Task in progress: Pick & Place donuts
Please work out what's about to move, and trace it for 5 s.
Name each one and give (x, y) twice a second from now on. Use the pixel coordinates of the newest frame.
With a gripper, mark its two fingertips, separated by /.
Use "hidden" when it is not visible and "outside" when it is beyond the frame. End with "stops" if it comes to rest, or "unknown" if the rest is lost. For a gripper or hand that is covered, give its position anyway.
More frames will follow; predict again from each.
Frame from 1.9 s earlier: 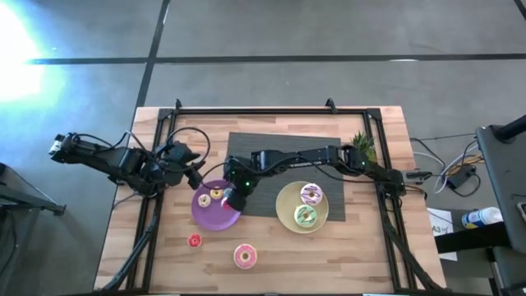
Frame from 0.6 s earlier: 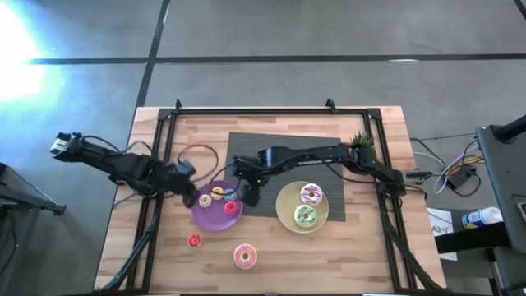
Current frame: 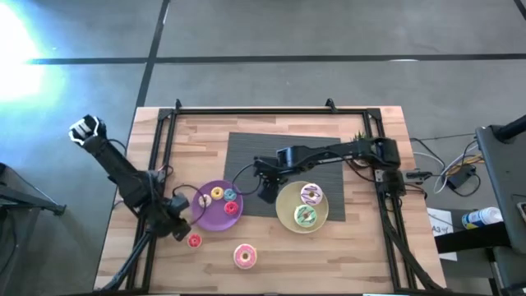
small red donut: (194, 240) (194, 241) (197, 237) (207, 224) (220, 214) (220, 219) (220, 219) (220, 219) hidden hidden hidden
robot's left gripper: (186, 226)/(189, 230) (191, 237)/(195, 242) (194, 240)/(195, 242) (209, 217)/(209, 217) (220, 214)/(221, 215) (214, 211)/(217, 216) (201, 210)/(204, 215) (203, 214)/(205, 219) (221, 221)/(222, 227) (234, 232)/(235, 239) (243, 243)/(244, 250)
robot's right gripper: (268, 187)/(272, 179) (270, 186)/(275, 179) (270, 186)/(275, 179) (269, 186)/(274, 178) (270, 186)/(275, 179) (270, 186)/(274, 178) (270, 192)/(274, 184) (270, 204)/(272, 195) (268, 209)/(271, 200) (288, 213)/(291, 203) (306, 219)/(309, 209)

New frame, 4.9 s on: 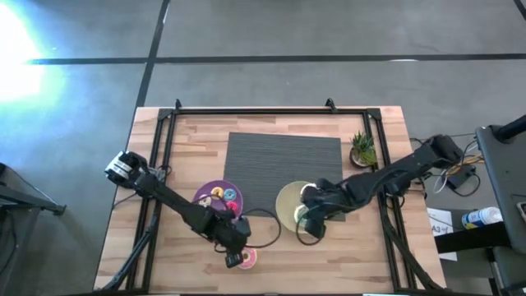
large pink donut: (245, 256) (245, 256) (245, 256) (281, 221) (296, 203) (293, 200) stops
robot's left gripper: (242, 242)/(243, 248) (244, 247)/(245, 254) (247, 247)/(247, 251) (285, 209)/(285, 209) (296, 200)/(296, 201) (290, 184)/(292, 190) (278, 200)/(280, 207) (278, 216)/(278, 223) (259, 197)/(255, 202) (207, 182)/(202, 187) (208, 184)/(204, 188)
robot's right gripper: (303, 217)/(306, 207) (309, 223)/(312, 213) (308, 221)/(311, 211) (313, 212)/(317, 203) (318, 207)/(323, 199) (318, 206)/(323, 198) (324, 213)/(329, 204) (323, 235)/(324, 226) (317, 218)/(311, 212) (333, 190)/(326, 183) (328, 197)/(324, 190)

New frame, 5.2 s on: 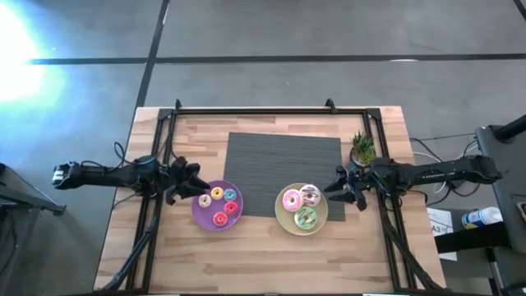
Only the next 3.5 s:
robot's left gripper: (211, 188)/(208, 192) (201, 149)/(203, 153) stops
robot's right gripper: (328, 198)/(324, 192) (328, 199)/(324, 192) (328, 199)/(324, 192) (328, 199)/(324, 192) (337, 192)/(332, 183) (338, 196)/(334, 185) stops

